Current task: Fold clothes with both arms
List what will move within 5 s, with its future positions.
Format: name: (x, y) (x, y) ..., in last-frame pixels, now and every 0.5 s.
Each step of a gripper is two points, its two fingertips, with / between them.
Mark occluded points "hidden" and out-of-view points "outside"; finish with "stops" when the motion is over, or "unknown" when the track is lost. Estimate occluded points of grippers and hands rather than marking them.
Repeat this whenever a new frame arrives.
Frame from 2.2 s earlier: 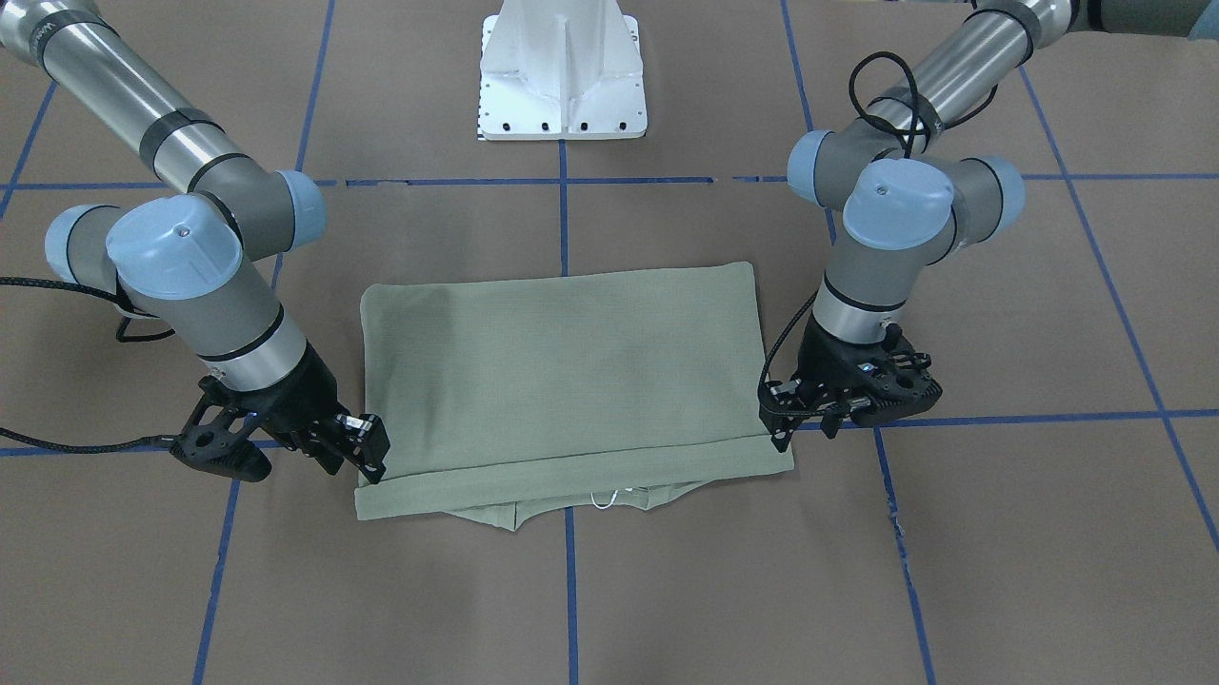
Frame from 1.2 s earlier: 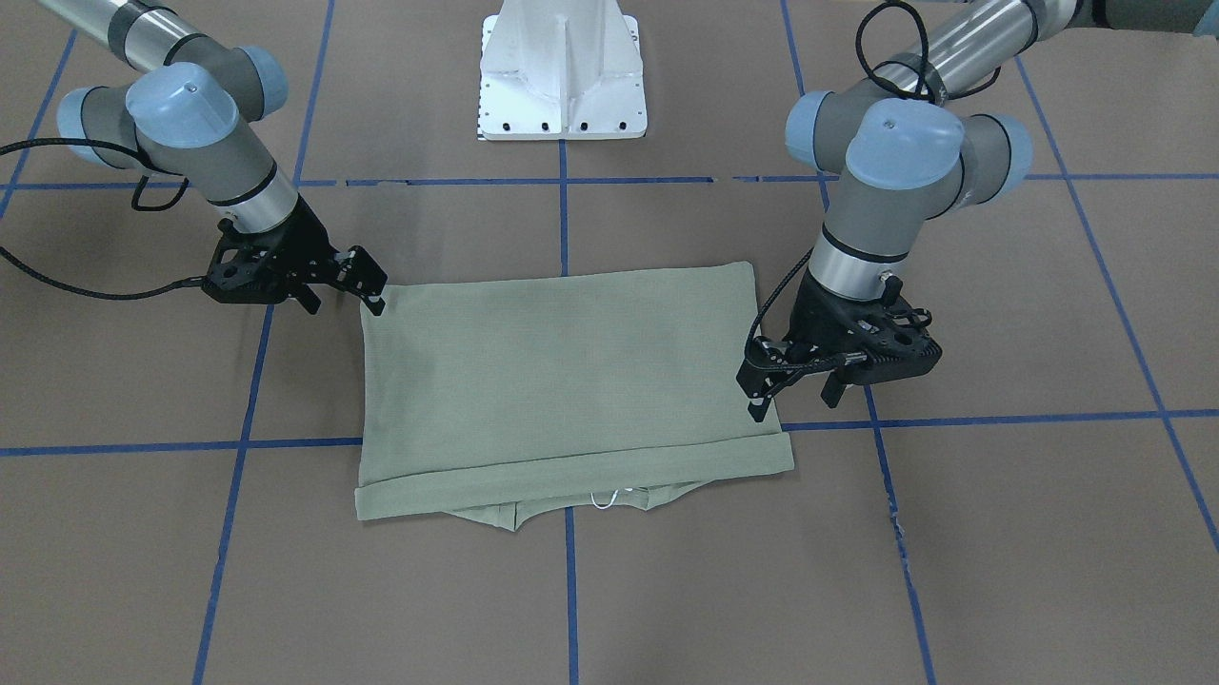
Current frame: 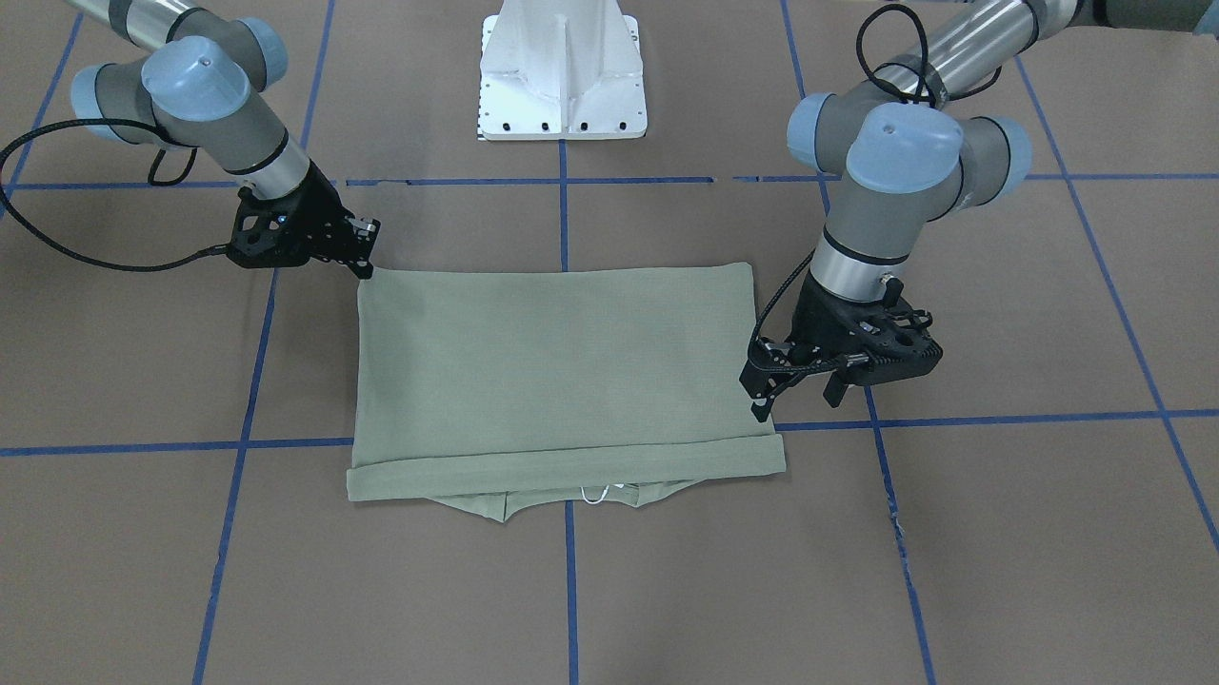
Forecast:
olive green folded shirt: (562, 388) (518, 342) (475, 296) (431, 250) (430, 249) (430, 249) (430, 249) (430, 249) (430, 249) (451, 272) (479, 302)
robot's left gripper: (826, 404)/(760, 416) (822, 401)/(756, 414) (818, 396)/(752, 408) (809, 388)/(744, 399) (733, 308)/(672, 312) (654, 214)/(602, 223) (645, 206)/(596, 215) (640, 219)/(605, 226) (626, 228)/(621, 229) (655, 272)/(650, 273) (661, 354)/(656, 355)
robot's right gripper: (366, 272)/(366, 272) (348, 197)/(348, 197) (334, 110)/(333, 110) (355, 75)/(336, 76) (383, 115)/(331, 120) (382, 153)/(327, 160) (382, 159)/(327, 167) (381, 165)/(326, 172) stops

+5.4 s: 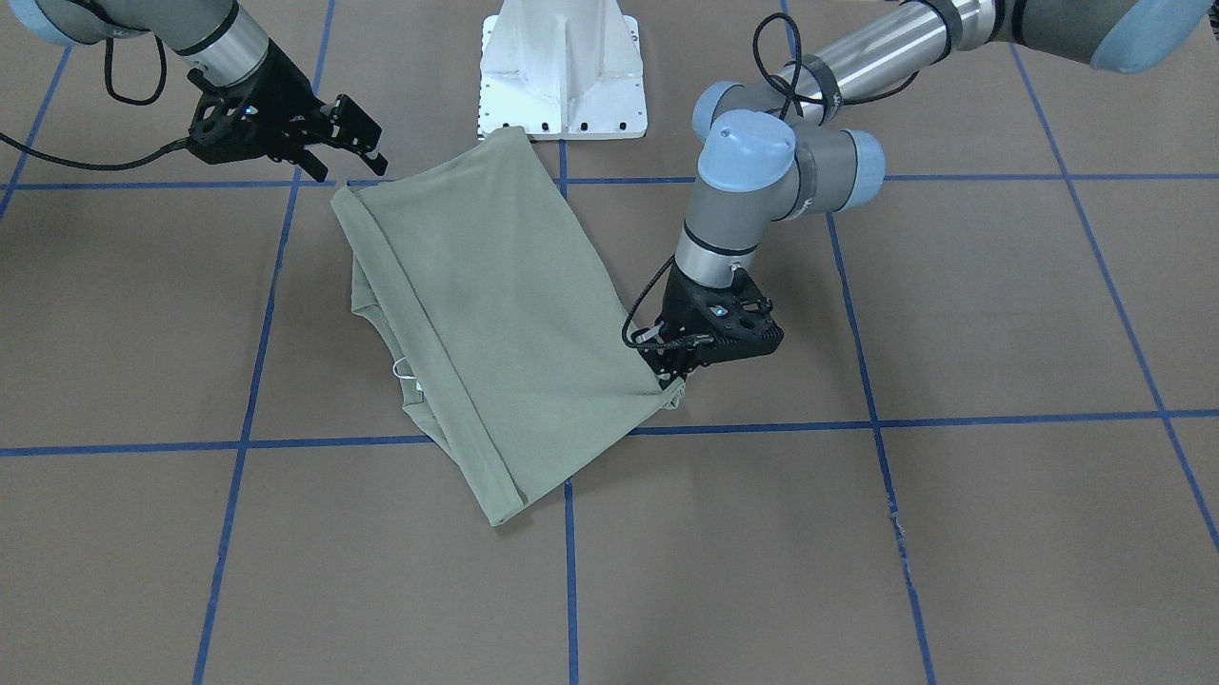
olive green folded shirt: (499, 323) (513, 366) (520, 385) (522, 389) stops
robot's left gripper: (679, 416)/(673, 417) (652, 490)/(645, 490) (632, 532)/(624, 532) (670, 547)/(611, 549) (721, 512)/(651, 514) (775, 413)/(708, 412) (781, 356)/(712, 351) stops
robot's right gripper: (384, 173)/(329, 179) (385, 174)/(330, 180) (389, 172)/(334, 179) (386, 181)/(331, 187) (393, 209)/(336, 211) (455, 230)/(390, 228) (472, 224)/(409, 222) (460, 224)/(397, 222) (455, 227)/(393, 225) (446, 229)/(383, 226) (436, 229)/(373, 225)

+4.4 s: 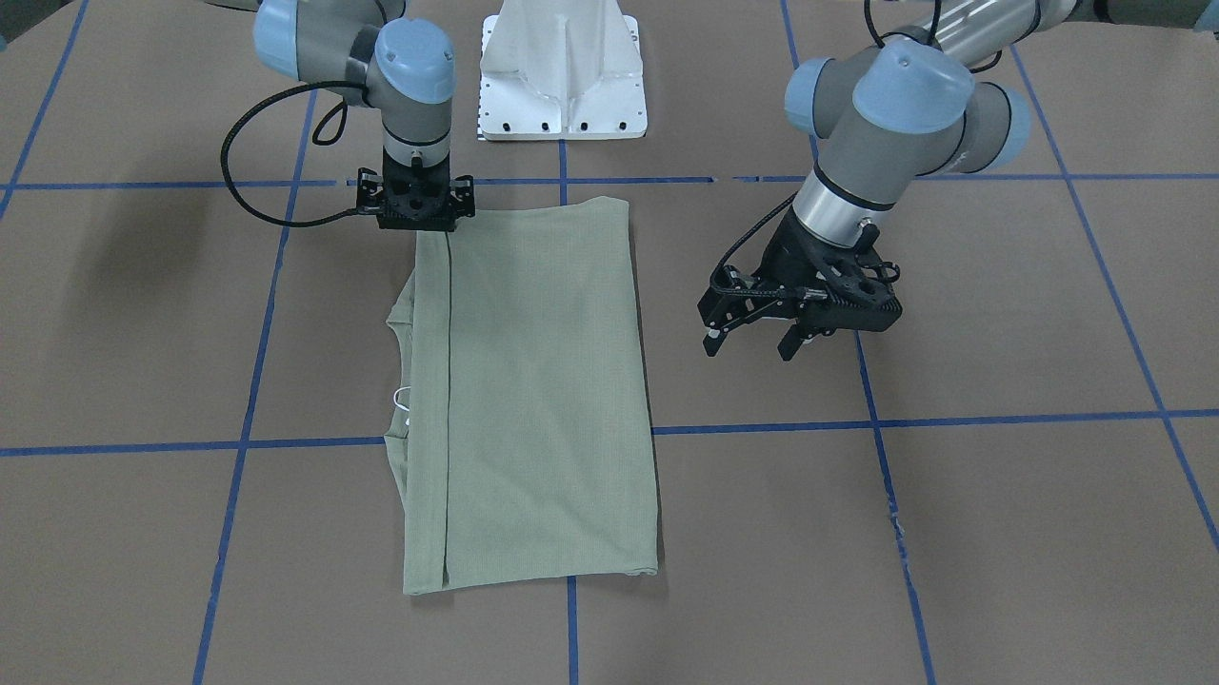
robot's right gripper: (447, 229)/(385, 226) (438, 229)/(375, 225) (429, 231)/(366, 227) (392, 245)/(328, 239) (399, 246)/(330, 245) (447, 269)/(378, 275) (447, 291)/(379, 300) (439, 289)/(373, 298) (438, 279)/(373, 288) (435, 274)/(371, 283) (420, 273)/(356, 281)

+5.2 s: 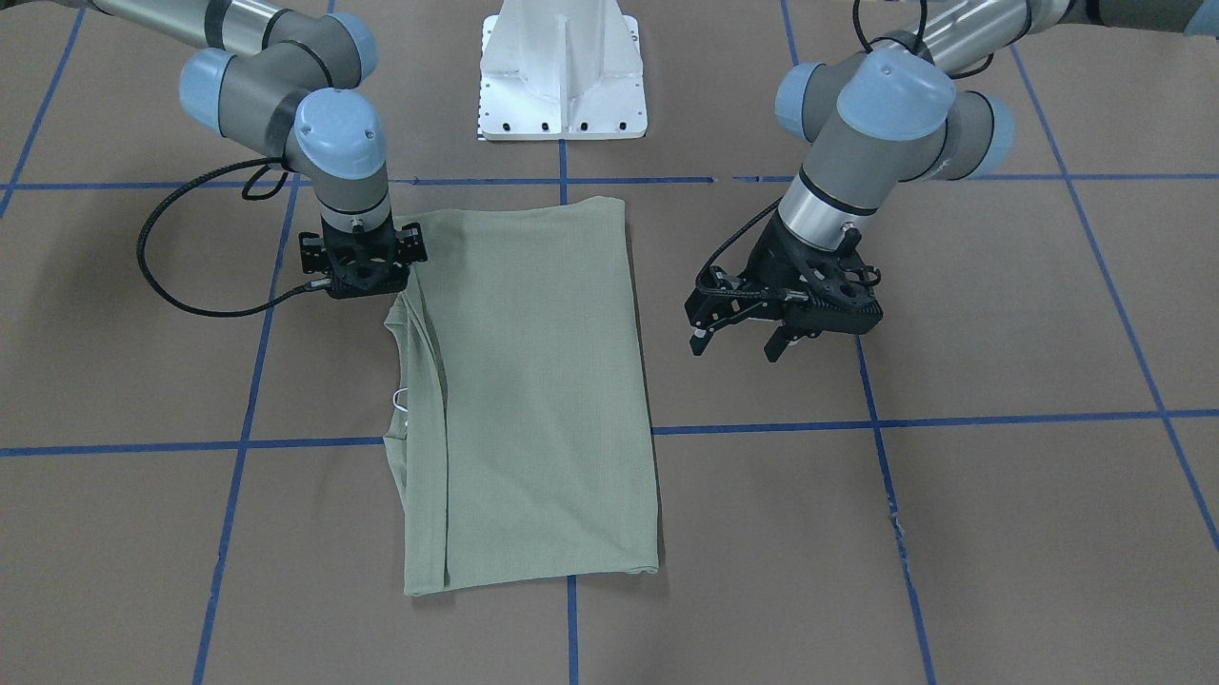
robot's left gripper: (765, 357)/(697, 350) (759, 355)/(691, 346) (758, 351)/(689, 342) (758, 345)/(687, 333) (756, 343)/(685, 330) (753, 340)/(681, 327) (749, 339)/(677, 325) stops
robot's right gripper: (403, 272)/(338, 280) (377, 273)/(309, 278) (422, 290)/(354, 298) (441, 286)/(376, 295) (442, 276)/(378, 285) (423, 286)/(358, 293) (395, 300)/(327, 304) (378, 310)/(307, 312) (432, 309)/(363, 316) (446, 306)/(380, 319) (464, 334)/(407, 353)

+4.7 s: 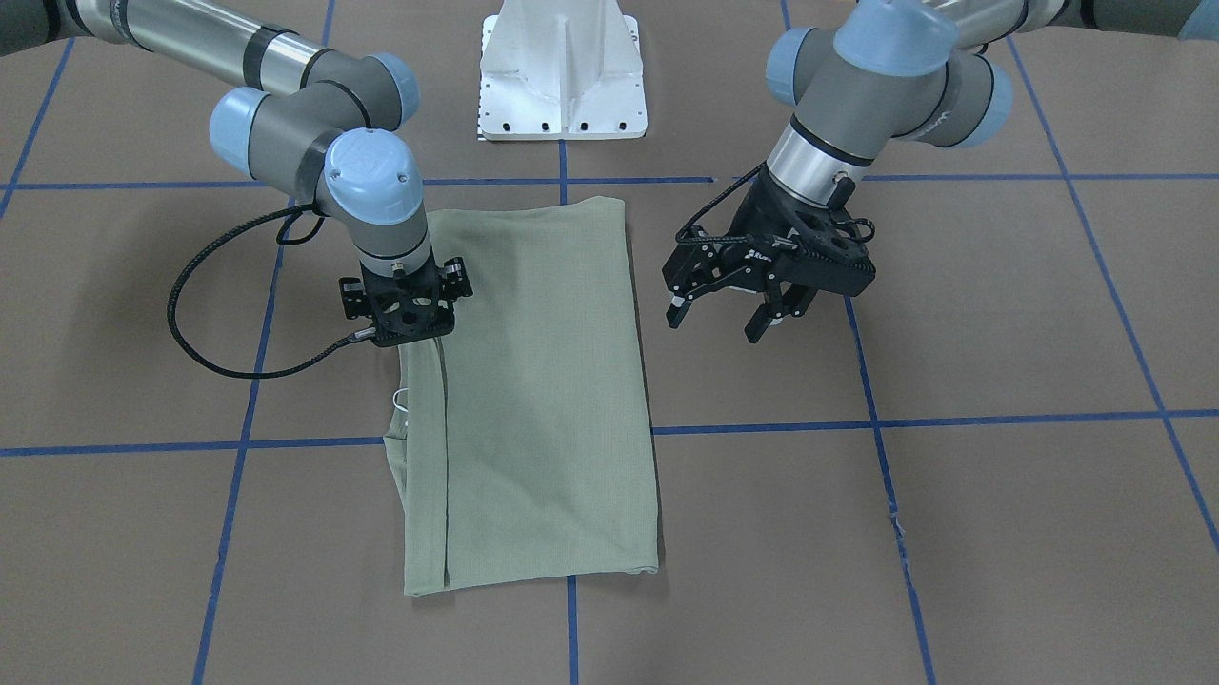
robot's right gripper: (454, 318)/(389, 335) (464, 337)/(414, 354) (459, 337)/(423, 350) (452, 335)/(412, 349) (456, 333)/(422, 345) (453, 332)/(435, 339) (443, 334)/(438, 335) (446, 332)/(433, 337) (446, 332)/(430, 338) (435, 339)/(434, 339) (410, 337)/(410, 337)

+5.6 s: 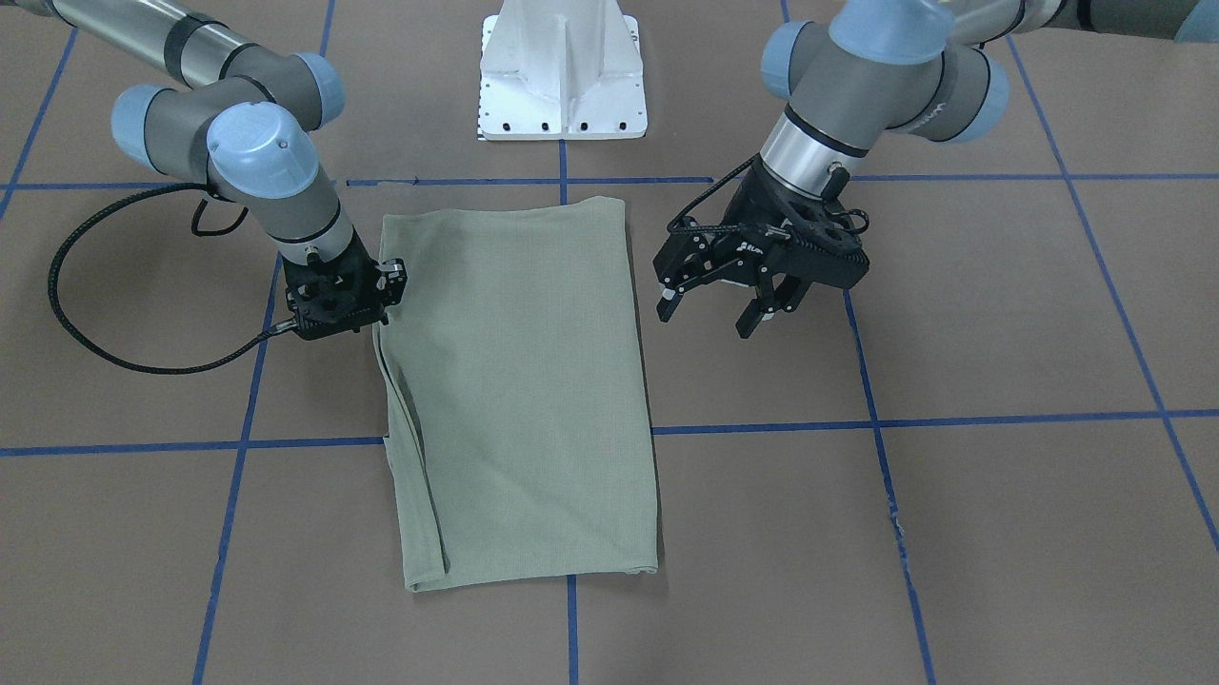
robot's left gripper: (737, 334)/(664, 317) (737, 334)/(665, 318) (738, 334)/(665, 318) (739, 335)/(666, 318) (739, 336)/(666, 319) (739, 336)/(666, 319) (738, 335)/(664, 318) (736, 335)/(663, 317) (733, 332)/(660, 315) (670, 262)/(609, 256) (636, 214)/(583, 219)
robot's right gripper: (382, 321)/(361, 327) (403, 338)/(336, 356) (426, 404)/(354, 423) (433, 438)/(361, 456) (427, 440)/(355, 458) (420, 438)/(349, 456) (389, 450)/(315, 466) (332, 469)/(254, 484) (343, 463)/(262, 480) (368, 363)/(291, 379) (374, 289)/(300, 302)

